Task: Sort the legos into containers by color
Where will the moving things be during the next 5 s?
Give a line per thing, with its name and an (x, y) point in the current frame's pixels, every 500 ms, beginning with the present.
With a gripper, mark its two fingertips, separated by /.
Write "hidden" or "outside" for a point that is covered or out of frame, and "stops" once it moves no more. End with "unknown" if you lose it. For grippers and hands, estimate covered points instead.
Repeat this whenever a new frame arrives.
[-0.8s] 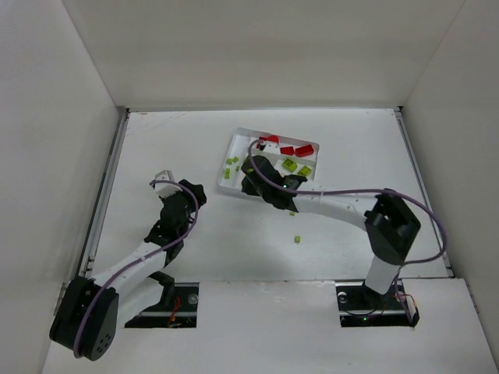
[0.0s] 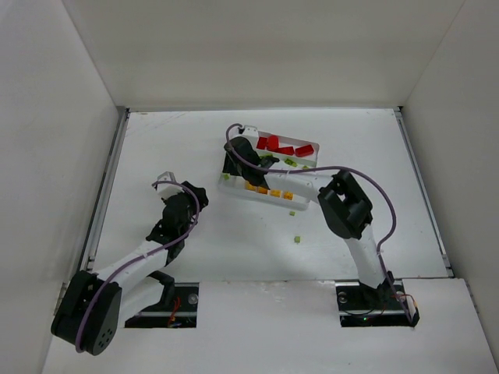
small green lego: (292, 213) (292, 213) hidden hidden hidden hidden hidden hidden (234, 162) stops
robot's left gripper: (192, 194)/(202, 189) (196, 195)/(206, 190) (196, 195)/(206, 190) (196, 191)/(206, 186) (196, 193)/(206, 188) (196, 194)/(207, 189) (191, 195)/(203, 188) (190, 195)/(203, 188) (186, 198)/(208, 186) stops
robot's right gripper: (227, 164)/(237, 165) (278, 197)/(285, 197) (285, 210)/(293, 210) (288, 209)/(296, 210) (288, 209)/(296, 209) (290, 205)/(292, 205) (240, 163)/(243, 163) (229, 164)/(236, 164) (291, 204)/(297, 204) (291, 236)/(304, 235) (294, 238)/(297, 238)

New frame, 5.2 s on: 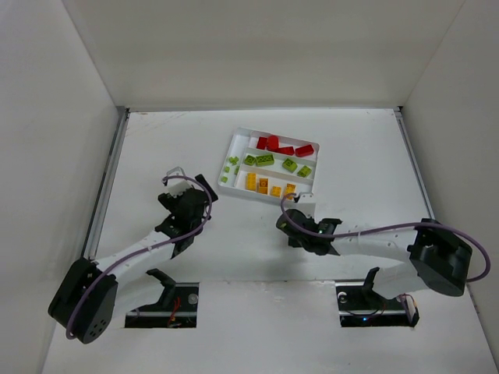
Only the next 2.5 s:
small green lego: hidden (245, 168) (236, 154) (228, 175) stops
robot's left gripper: (181, 197)/(207, 184) (177, 197)/(202, 183) (174, 201)/(198, 185) (173, 202)/(197, 186) (171, 206)/(195, 191) (168, 207)/(192, 191)
robot's right gripper: (291, 236)/(294, 236) (236, 173)/(239, 173) (232, 160)/(235, 160) (229, 159)/(238, 159) (280, 163)/(280, 163) (314, 195)/(329, 199)

